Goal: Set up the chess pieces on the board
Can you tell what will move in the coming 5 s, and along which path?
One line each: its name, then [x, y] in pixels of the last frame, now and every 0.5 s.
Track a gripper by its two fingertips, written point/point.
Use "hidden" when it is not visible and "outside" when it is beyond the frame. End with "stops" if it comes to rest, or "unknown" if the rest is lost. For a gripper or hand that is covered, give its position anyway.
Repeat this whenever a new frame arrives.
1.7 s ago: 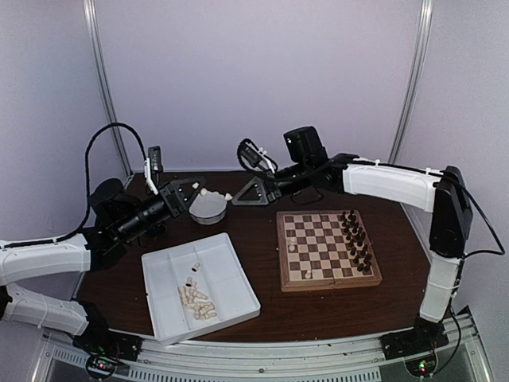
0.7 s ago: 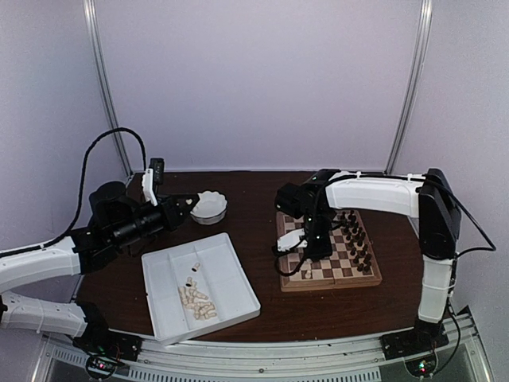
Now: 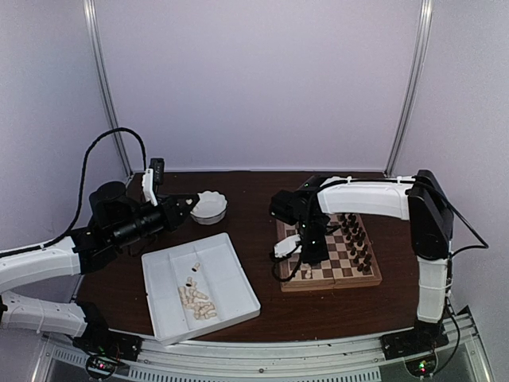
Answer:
white chess piece: [189, 202] [189, 202] [189, 202] [190, 203] [192, 204] [211, 202] [241, 197] stops
robot's left gripper: [195, 196]/[197, 196] [195, 196]/[197, 197] [195, 197]/[198, 197] [197, 198]/[199, 198] [197, 198]/[200, 199] [219, 198]/[221, 198] [246, 185]/[248, 185] [249, 185]/[251, 185] [249, 184]/[250, 184] [249, 182]/[250, 182] [244, 182]/[250, 183]
robot's right gripper: [315, 263]/[314, 261] [313, 264]/[312, 260] [311, 265]/[310, 260] [309, 263]/[308, 260] [308, 265]/[307, 256] [289, 224]/[291, 208] [253, 204]/[258, 193] [243, 198]/[248, 191] [241, 200]/[244, 195] [241, 204]/[242, 199] [242, 203]/[243, 201]

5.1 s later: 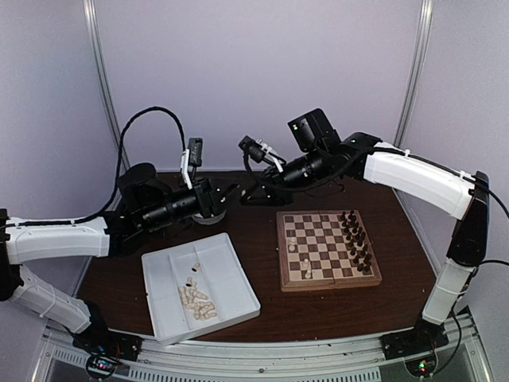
white chess piece: [243, 194] [246, 195] [247, 198] [257, 212] hidden hidden hidden hidden hidden hidden [297, 273]
robot's left gripper: [237, 181]/[246, 182] [237, 184]/[248, 184] [246, 196]/[249, 195] [250, 199]/[253, 200] [295, 273]/[297, 275] [302, 270]/[304, 273] [300, 268]/[302, 270] [297, 271]/[299, 274] [295, 269]/[298, 274] [290, 265]/[297, 275] [214, 230]/[224, 235]
robot's right gripper: [242, 202]/[243, 200] [245, 204]/[246, 202] [247, 208]/[249, 205] [301, 204]/[303, 196] [342, 217]/[349, 207] [343, 216]/[350, 205] [343, 216]/[350, 205] [343, 216]/[350, 205] [343, 216]/[350, 205] [343, 217]/[350, 205] [339, 215]/[345, 204]

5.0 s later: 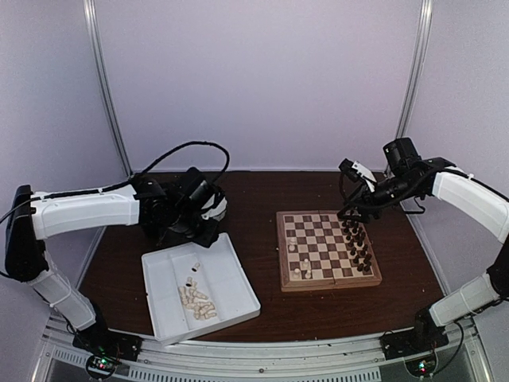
white pawn: [196, 267] hidden hidden hidden hidden [194, 245] [212, 246] [223, 240] [231, 240] [253, 243] [279, 248]
robot's left gripper: [209, 235]/[219, 239] [197, 264]/[204, 267] [190, 268]/[198, 272] [192, 270]/[198, 272] [187, 264]/[191, 266] [189, 245]/[192, 248] [211, 247]/[214, 251] [221, 241]/[224, 244] [220, 239]/[226, 246] [213, 230]/[225, 244] [211, 231]/[224, 244]
robot's right gripper: [338, 216]/[344, 205] [338, 220]/[343, 208] [338, 220]/[343, 209] [338, 220]/[343, 209] [338, 220]/[343, 209] [285, 223]/[287, 213] [233, 217]/[239, 218] [224, 234]/[229, 237] [224, 237]/[225, 237] [280, 229]/[281, 227] [301, 246]/[302, 244]

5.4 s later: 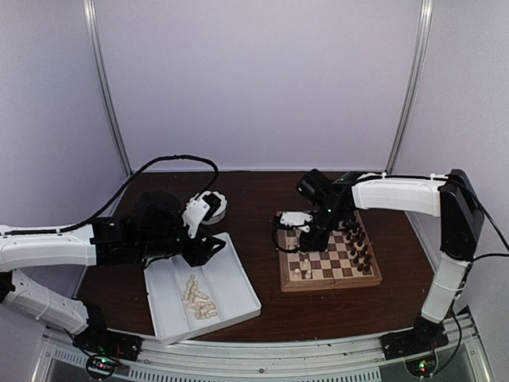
white pawn: [195, 284] [195, 284] [195, 284] [195, 284] [195, 284] hidden hidden hidden [198, 246] [201, 243] [206, 244]
white chess piece: [190, 283] [190, 283] [190, 283] [190, 283] [190, 283] hidden hidden [186, 278] [189, 264] [194, 260] [199, 260]
robot's left gripper: [211, 231]/[224, 243] [210, 231]/[224, 244] [209, 233]/[222, 245] [178, 258]/[191, 263] [176, 278]/[188, 281] [185, 283]/[195, 286] [191, 284]/[197, 286] [190, 267]/[195, 269] [194, 253]/[198, 255] [198, 248]/[202, 251] [204, 248]/[207, 252]
robot's right gripper: [303, 250]/[304, 248] [304, 255]/[304, 253] [303, 257]/[305, 250] [310, 228]/[314, 219] [316, 233]/[320, 224] [317, 229]/[321, 220] [317, 229]/[321, 220] [313, 223]/[317, 215] [280, 207]/[284, 200] [235, 218]/[239, 215] [214, 240]/[218, 239]

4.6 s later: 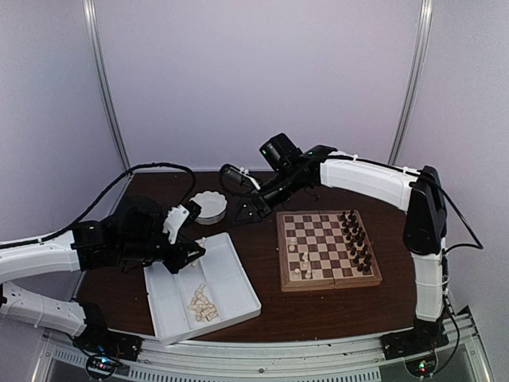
white pawn: [202, 243] [207, 244] [208, 246] [208, 247] [208, 247] [209, 247] [217, 242] [263, 223] [299, 229] [301, 235] [302, 242]
white chess piece: [195, 259] [200, 260] [201, 261] [202, 260] [205, 257] [209, 257] [206, 254] stops
robot's left gripper: [200, 248]/[203, 251] [204, 249]/[208, 252] [207, 249]/[210, 252] [203, 248]/[210, 255] [203, 254]/[207, 258] [201, 254]/[209, 261] [208, 257]/[210, 260] stops
robot's right gripper: [228, 226]/[232, 224] [213, 241]/[217, 240] [208, 242]/[212, 241] [209, 243]/[209, 243] [209, 241]/[210, 241] [211, 240]/[212, 239] [212, 239]/[213, 238] [268, 214]/[269, 212] [300, 228]/[301, 226] [302, 235]/[303, 233] [303, 245]/[304, 243]

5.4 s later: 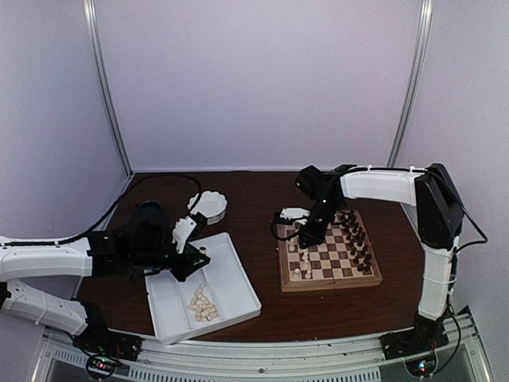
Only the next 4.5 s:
white chess piece: [203, 253] [203, 253] [203, 253] [205, 252] [220, 248] [228, 245] [224, 238] [218, 240] [215, 243] [213, 247]
robot's left gripper: [205, 257]/[208, 259] [205, 257]/[208, 259] [205, 257]/[208, 259] [205, 257]/[208, 259] [221, 254]/[223, 256] [234, 251]/[236, 254] [229, 241]/[231, 243] [224, 241]/[226, 244] [219, 247]/[222, 249] [219, 249]/[221, 251]
robot's right gripper: [303, 247]/[303, 245] [302, 247]/[303, 244] [301, 247]/[302, 243] [301, 248]/[304, 241] [294, 216]/[297, 204] [250, 231]/[251, 222] [228, 227]/[233, 225] [219, 235]/[224, 237] [214, 239]/[219, 243] [213, 240]/[216, 242]

